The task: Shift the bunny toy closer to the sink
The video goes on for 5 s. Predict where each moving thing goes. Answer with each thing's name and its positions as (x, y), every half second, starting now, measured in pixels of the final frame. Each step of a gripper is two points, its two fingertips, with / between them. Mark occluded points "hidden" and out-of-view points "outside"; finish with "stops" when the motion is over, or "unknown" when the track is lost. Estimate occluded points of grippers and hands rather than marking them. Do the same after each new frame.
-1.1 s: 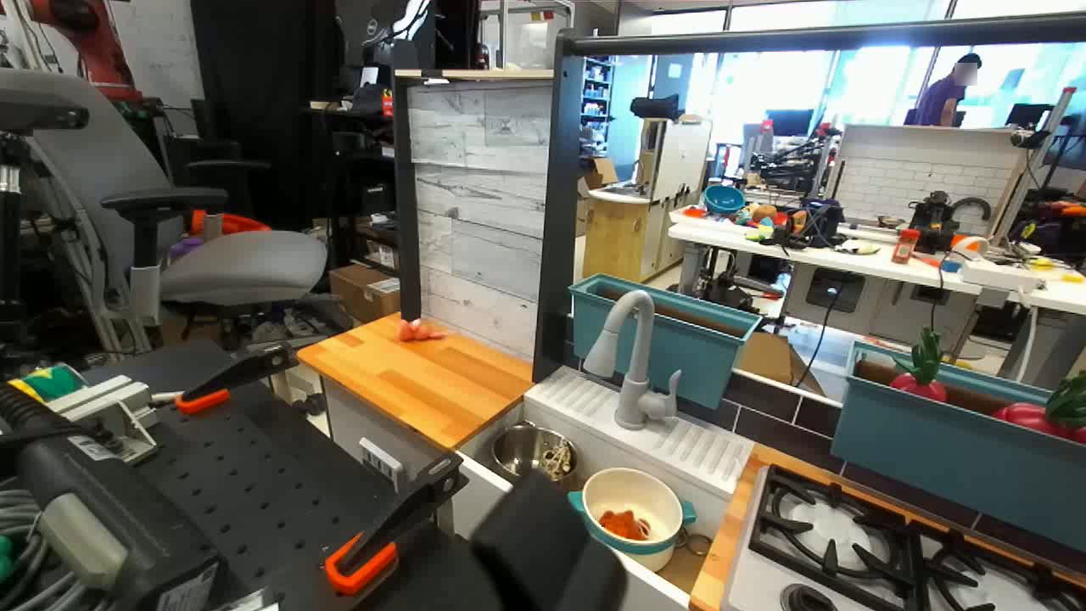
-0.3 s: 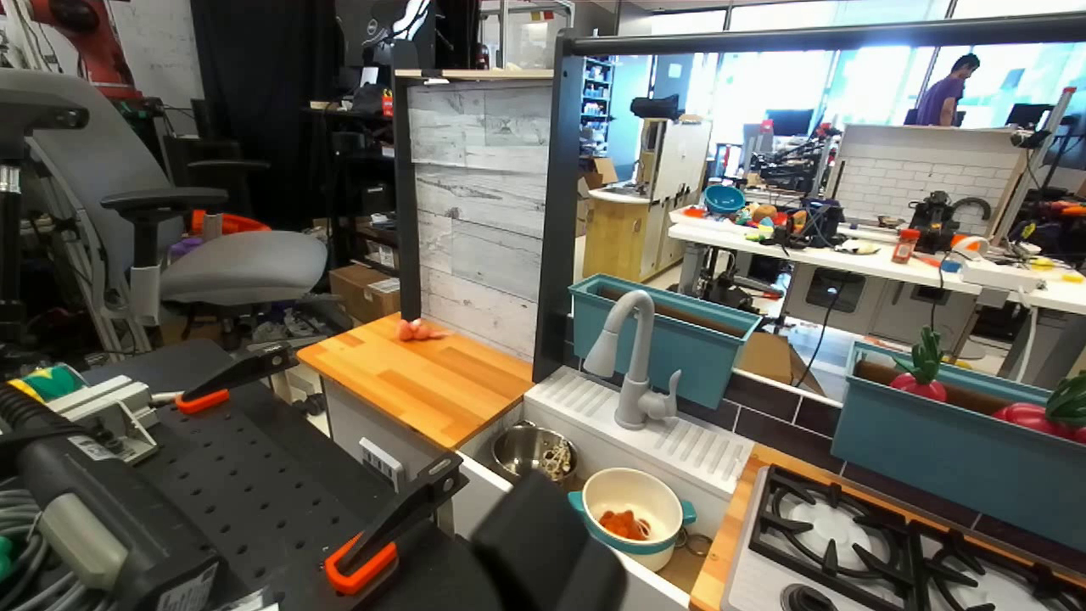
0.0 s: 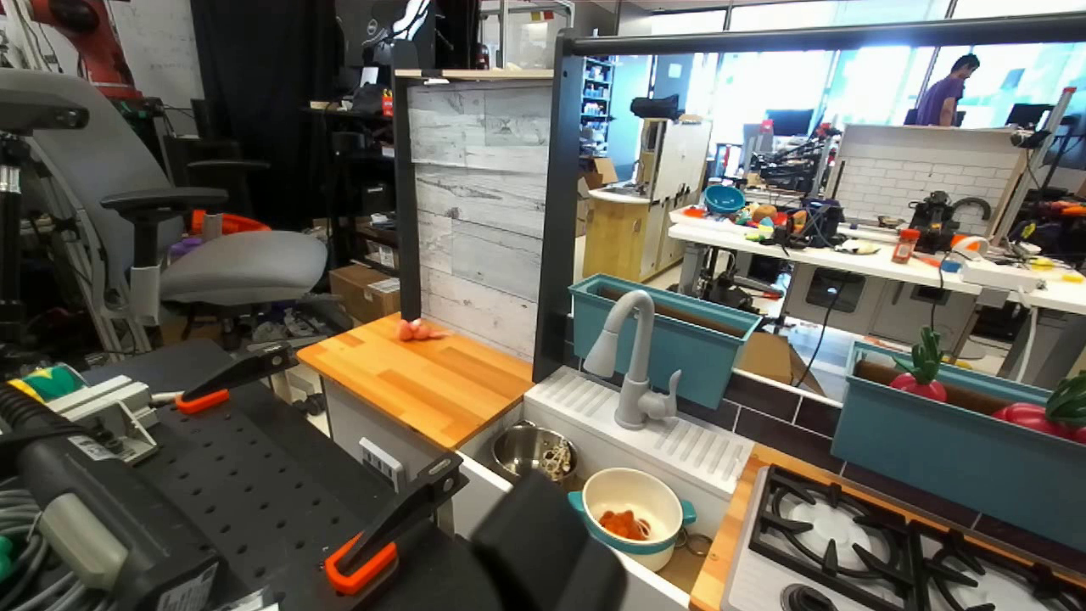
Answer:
gripper: outside (426, 45)/(379, 35) (420, 180)/(371, 168) (425, 245)/(379, 239) (417, 275)/(376, 272) (419, 286)/(384, 282) (426, 315)/(391, 309) (418, 325)/(385, 317) (416, 332)/(382, 325) (420, 333)/(388, 327) (424, 337)/(411, 336)

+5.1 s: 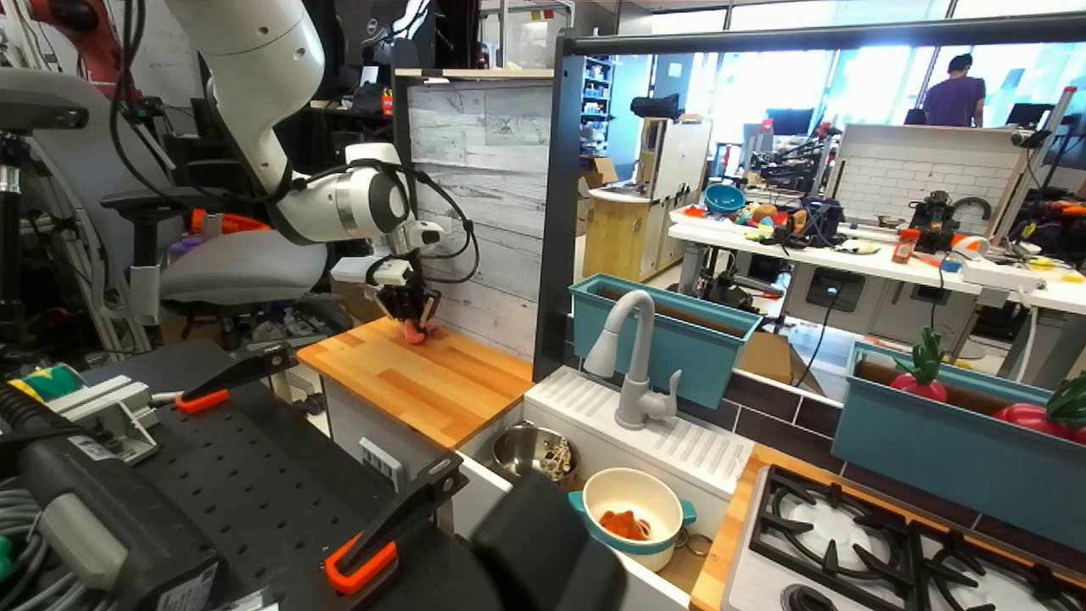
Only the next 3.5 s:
pink bunny toy: (416, 331) (402, 315) (392, 305) (409, 342) (425, 379) (439, 407) (443, 400) (446, 399)
gripper: (424, 336)/(414, 335) (415, 315)/(409, 314) (391, 308)/(385, 307) (413, 337)/(408, 336) (433, 398)/(427, 396) (442, 418)/(436, 416) (462, 402)/(439, 398) (431, 333)/(393, 323)

